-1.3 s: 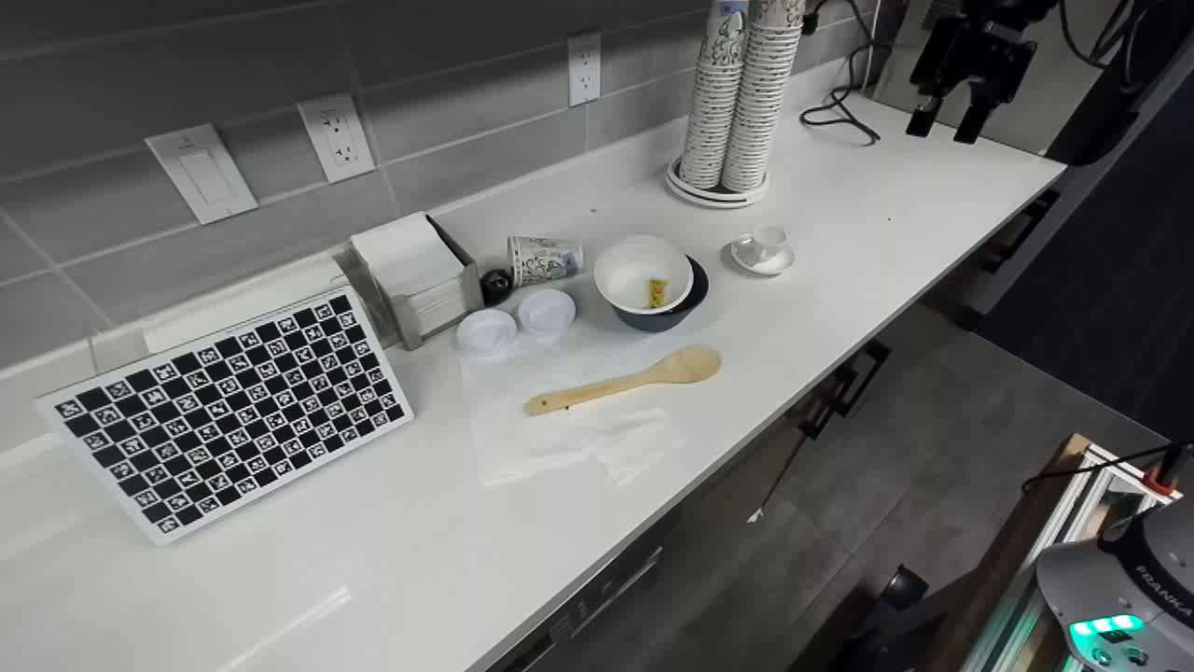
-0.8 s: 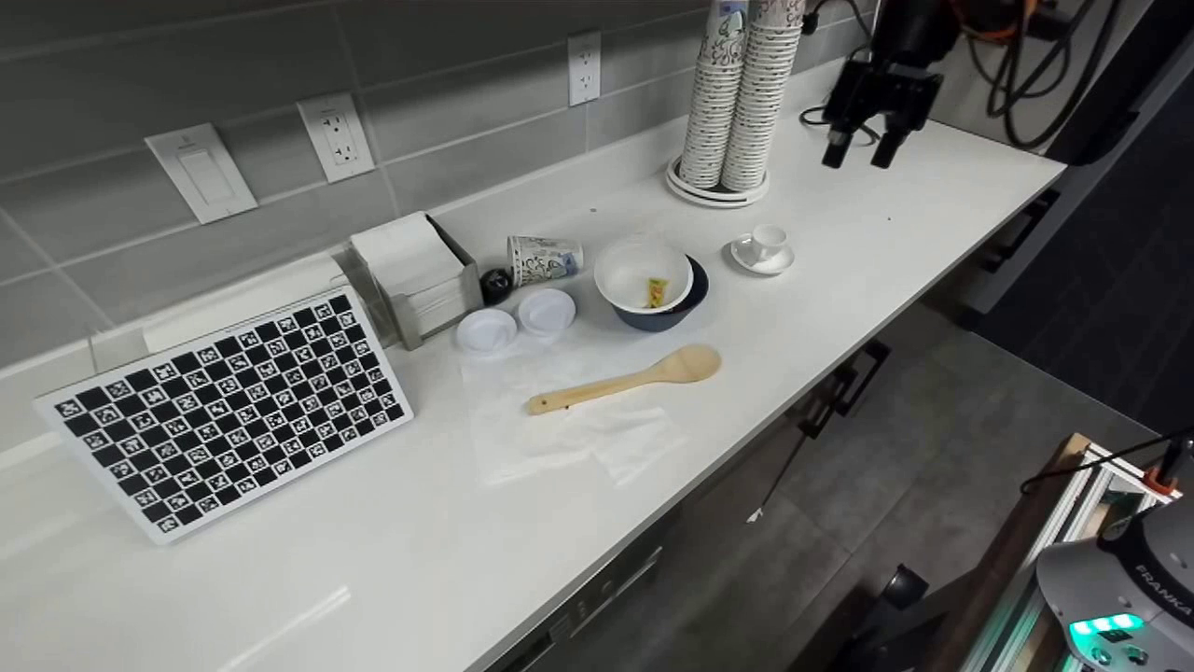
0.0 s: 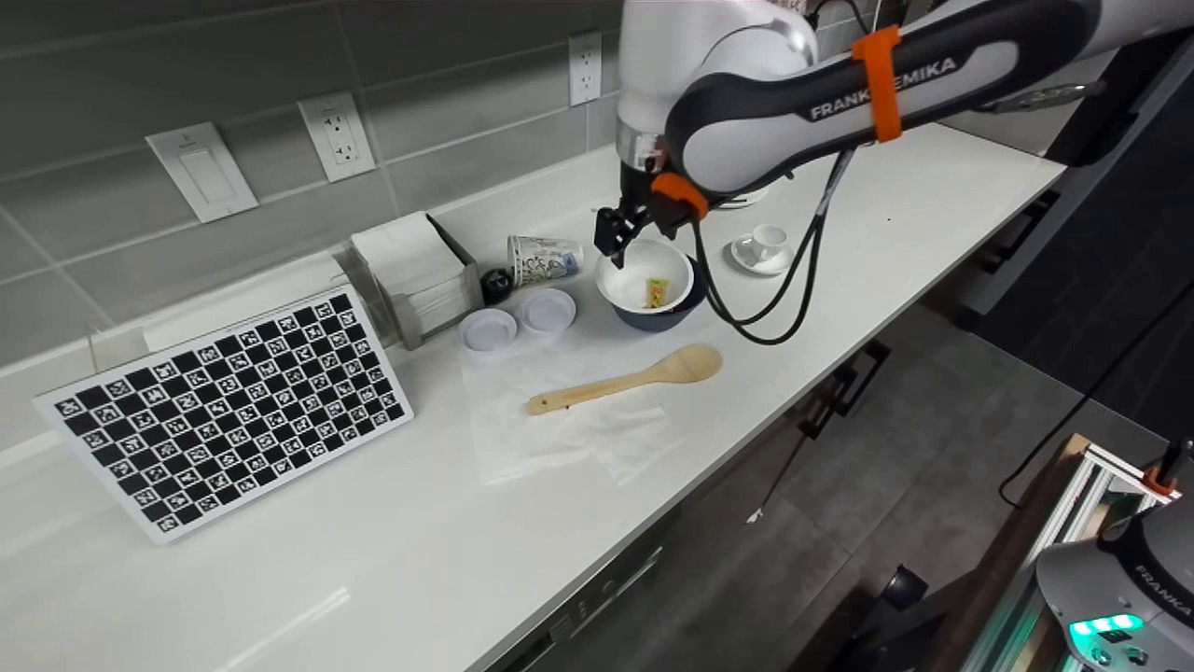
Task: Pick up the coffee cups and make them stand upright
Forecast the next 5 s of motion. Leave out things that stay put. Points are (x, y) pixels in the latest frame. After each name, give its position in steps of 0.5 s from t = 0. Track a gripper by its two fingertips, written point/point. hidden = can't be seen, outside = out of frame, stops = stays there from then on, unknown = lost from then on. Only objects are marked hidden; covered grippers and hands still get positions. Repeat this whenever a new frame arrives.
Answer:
gripper: (668, 235)/(620, 261) (658, 244)/(609, 270) (582, 241)/(529, 264) (555, 220)/(502, 237) (568, 218)/(518, 235) (575, 236)/(527, 260) (570, 239)/(522, 262) (565, 227)/(515, 245) (566, 236)/(516, 251) (553, 237)/(502, 249) (559, 249)/(510, 260)

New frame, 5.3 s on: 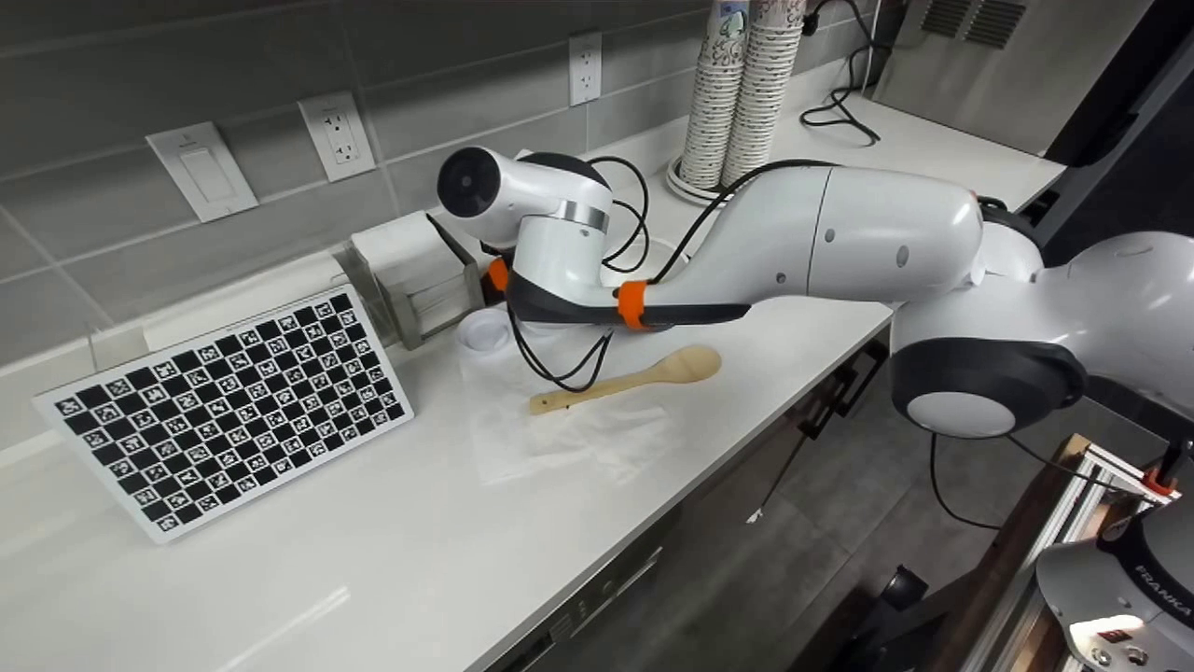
gripper: (558, 236)/(518, 246) (570, 221)/(557, 225) (586, 212)/(583, 213) (594, 214)/(562, 228) (578, 224)/(532, 248) (600, 230)/(556, 253) (612, 234)/(568, 253) (596, 239)/(570, 248) (585, 238)/(582, 239) (569, 233)/(566, 233) (559, 185)/(556, 186)

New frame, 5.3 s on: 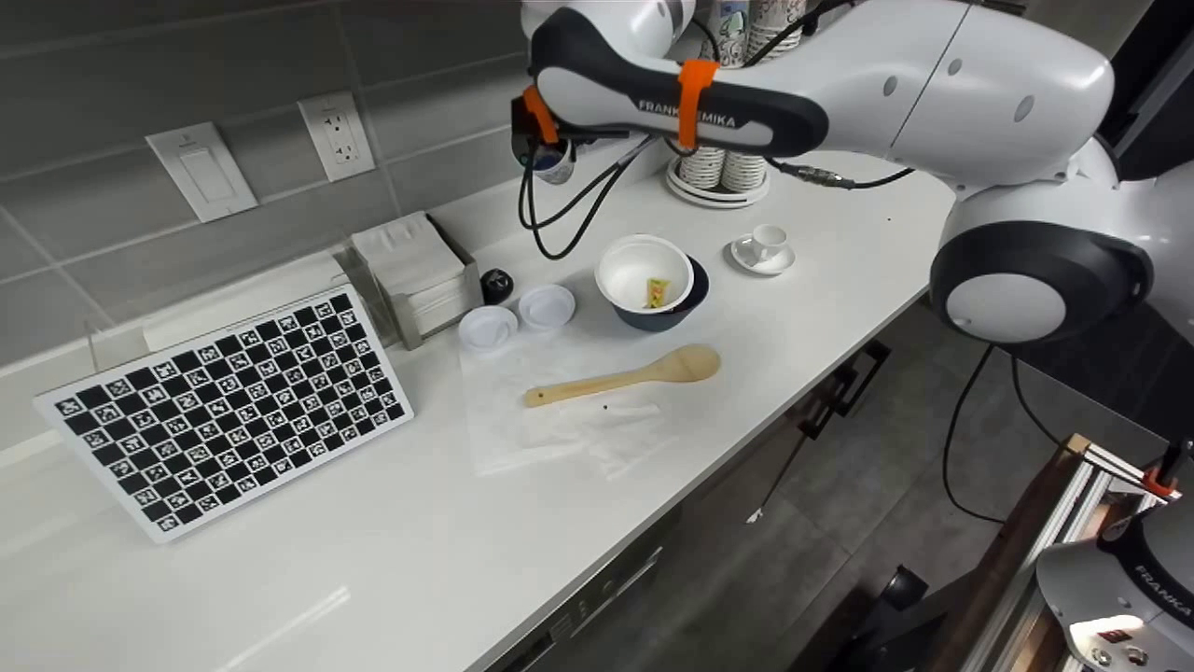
patterned paper coffee cup: (547, 157) (564, 153) (604, 157) (635, 164) (644, 173) (652, 182) (656, 186) stops
gripper: (574, 154)/(571, 154) (591, 151)/(588, 151) (632, 166)/(629, 166) (662, 166)/(659, 165) (672, 197)/(670, 196) (670, 198)/(668, 197) (681, 195)/(672, 190) (687, 193)/(656, 177) (693, 153)/(645, 140) (692, 139)/(642, 131) (727, 136)/(679, 135)

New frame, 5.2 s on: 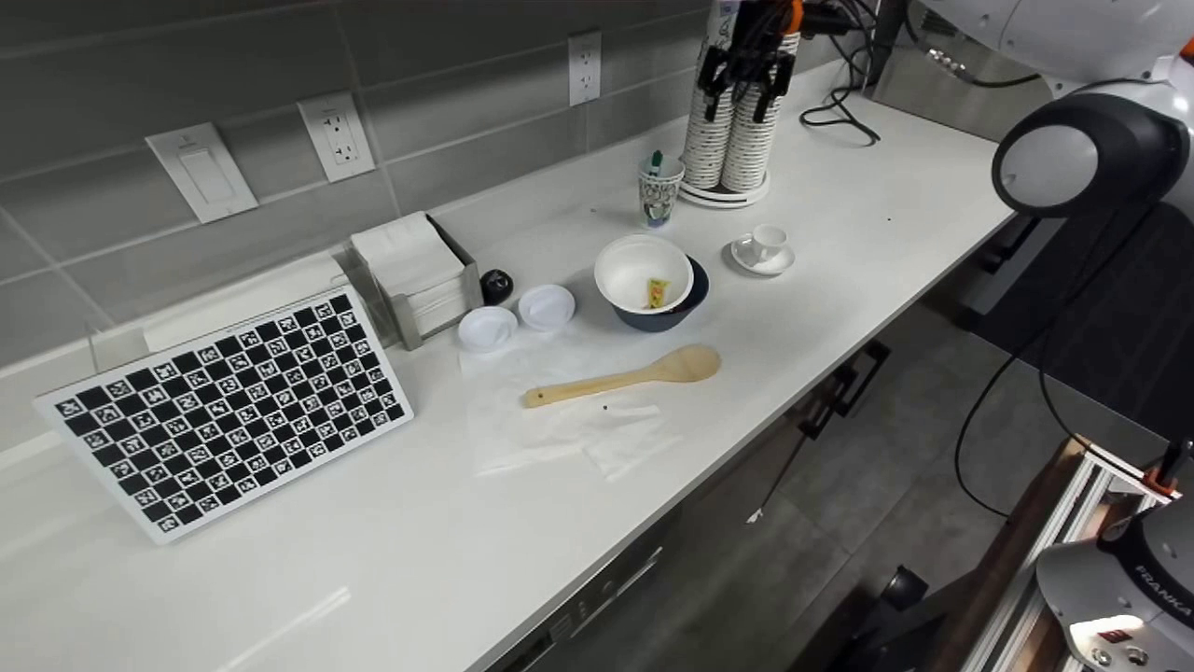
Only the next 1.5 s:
gripper: (758, 123)/(713, 122) (855, 126)/(810, 123) (898, 144)/(849, 148) (984, 126)/(932, 131)

